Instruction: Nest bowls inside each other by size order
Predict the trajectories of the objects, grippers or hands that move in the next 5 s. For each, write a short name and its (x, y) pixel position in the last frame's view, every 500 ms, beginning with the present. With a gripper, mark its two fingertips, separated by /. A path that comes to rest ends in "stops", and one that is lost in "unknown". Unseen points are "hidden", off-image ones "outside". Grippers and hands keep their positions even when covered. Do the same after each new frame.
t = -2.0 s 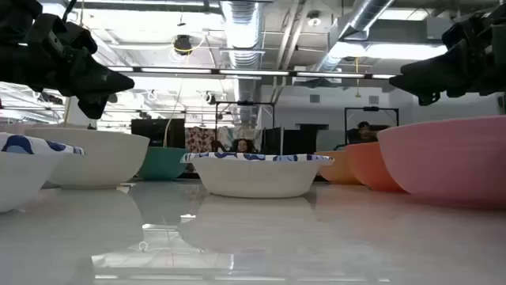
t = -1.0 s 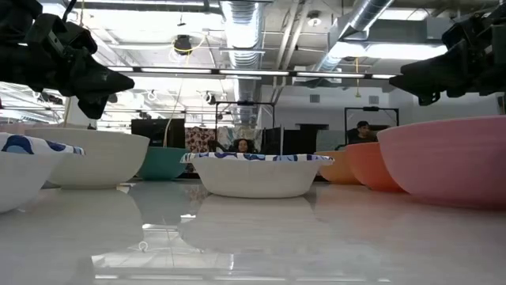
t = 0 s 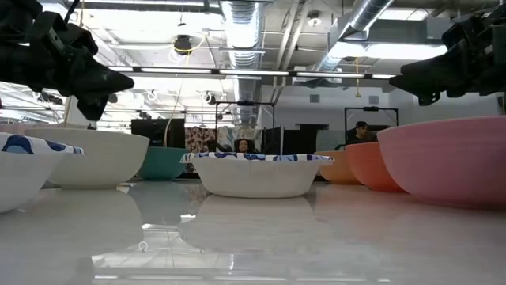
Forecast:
robot's left gripper: (129, 83)/(129, 83) (131, 84)/(131, 84) (135, 85)/(135, 85) (136, 85)/(136, 85) (137, 86)/(137, 86) (137, 88)/(137, 88) (137, 88)/(137, 88) (136, 42)/(135, 37) outside outside outside
robot's right gripper: (399, 78)/(388, 87) (394, 82)/(386, 90) (390, 84)/(384, 92) (389, 74)/(385, 95) (388, 72)/(386, 95) (386, 77)/(385, 100) (386, 78)/(386, 101) (393, 30)/(388, 55) (385, 3)/(385, 25) outside/(326, 23) (273, 60)/(281, 85)

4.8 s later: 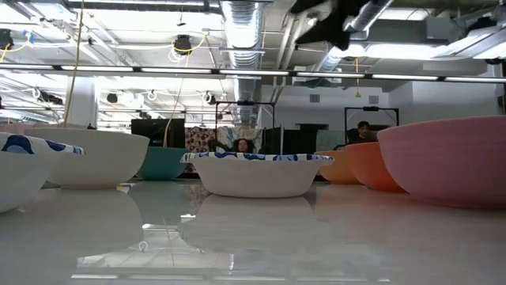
white paper bowl with blue pattern: (257, 174) (257, 174) (257, 174) (259, 174) (263, 173) (255, 137) (243, 99) (246, 111) (256, 146) (260, 148) (260, 151)
robot's left gripper: outside outside outside outside outside outside outside stops
robot's right gripper: (289, 21)/(294, 50) (264, 115)/(274, 129) (272, 164)/(280, 165) (282, 177)/(288, 176) (290, 183)/(291, 183) (283, 151)/(284, 151) (262, 97)/(262, 98) (269, 127)/(270, 127) (282, 149)/(283, 149) (288, 152)/(288, 152) (283, 151)/(283, 151)

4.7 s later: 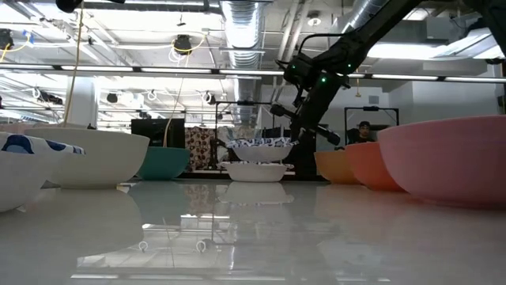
white paper bowl with blue pattern: (262, 150) (259, 152) (256, 154) (254, 157) (255, 165) stops
robot's left gripper: (129, 1)/outside (129, 1)/outside (128, 2)/outside (127, 3)/outside (128, 3)/outside (128, 3)/outside (130, 5)/outside (108, 8)/outside outside outside outside
robot's right gripper: (287, 151)/(287, 151) (283, 150)/(283, 151) (281, 159)/(282, 159) (280, 159)/(283, 160) (277, 156)/(288, 161) (281, 147)/(292, 153) (269, 128)/(277, 132) (264, 99)/(269, 103) (278, 57)/(281, 64) (281, 64)/(283, 71) (281, 64)/(284, 71)

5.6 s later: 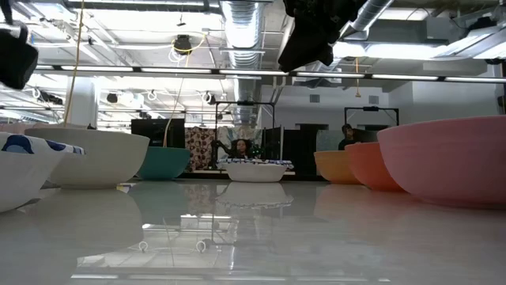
white paper bowl with blue pattern: (11, 170) (18, 169) (61, 136) (171, 19) (201, 67) (213, 62) (223, 52) (234, 51) (244, 50) (247, 52) (254, 65)
robot's left gripper: outside outside outside (139, 48)/(139, 48) (168, 76)/(168, 76) (183, 70)/(183, 70) (194, 64)/(194, 64) (211, 64)/(211, 64) (213, 61)/(213, 61) (215, 61)/(218, 58) (199, 65)/(215, 56)
robot's right gripper: (281, 64)/(284, 72) (282, 65)/(285, 72) (288, 71)/(291, 78) (278, 59)/(283, 68) (259, 36)/(265, 42) (253, 24)/(268, 40) (255, 27)/(271, 42) (258, 35)/(274, 48) (264, 43)/(275, 50) (272, 52)/(272, 52) (280, 67)/(280, 67)

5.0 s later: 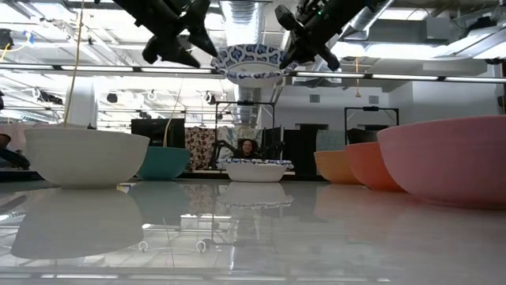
white paper bowl with blue pattern: (254, 65) (252, 99) (246, 126) (252, 135) (250, 144) (253, 152) (254, 155) (254, 160) (254, 165) stops
robot's left gripper: (199, 65)/(215, 56) (187, 69)/(204, 58) (185, 74)/(203, 63) (187, 75)/(204, 62) (186, 76)/(204, 63) (184, 77)/(202, 65) (184, 77)/(202, 65) (184, 78)/(202, 66) (184, 79)/(202, 66) (191, 78)/(206, 61) (193, 78)/(207, 56)
robot's right gripper: (280, 67)/(280, 67) (281, 98)/(281, 98) (271, 132)/(271, 132) (282, 137)/(282, 137) (277, 152)/(277, 152) (280, 155)/(281, 155) (277, 152)/(284, 157) (266, 145)/(283, 157) (273, 138)/(292, 149) (292, 104)/(311, 113) (370, 106)/(390, 104)

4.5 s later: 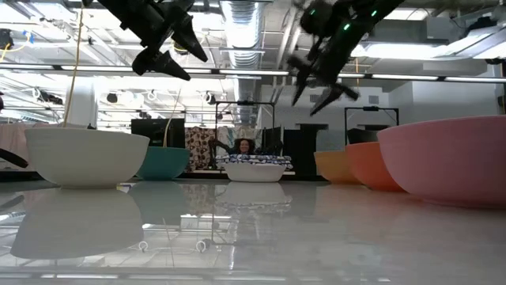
small light orange bowl: (346, 167) (346, 167) (346, 167) (346, 167) (346, 167) (333, 140) (319, 114) (306, 87) (265, 95) (252, 135) (255, 144)
robot's left gripper: (191, 78)/(206, 61) (193, 78)/(207, 56) (193, 78)/(207, 56) (192, 78)/(207, 56) (192, 78)/(207, 56) (192, 78)/(207, 56) (193, 77)/(207, 55) (191, 67)/(204, 42) (167, 56)/(180, 33) (155, 64)/(170, 43) (154, 65)/(169, 45)
robot's right gripper: (292, 104)/(311, 113) (370, 106)/(390, 104) (373, 135)/(394, 134) (366, 148)/(387, 150) (365, 156)/(385, 158) (370, 169)/(374, 170) (367, 147)/(368, 147) (321, 95)/(321, 95) (281, 104)/(281, 104) (274, 144)/(274, 144) (277, 151)/(277, 151)

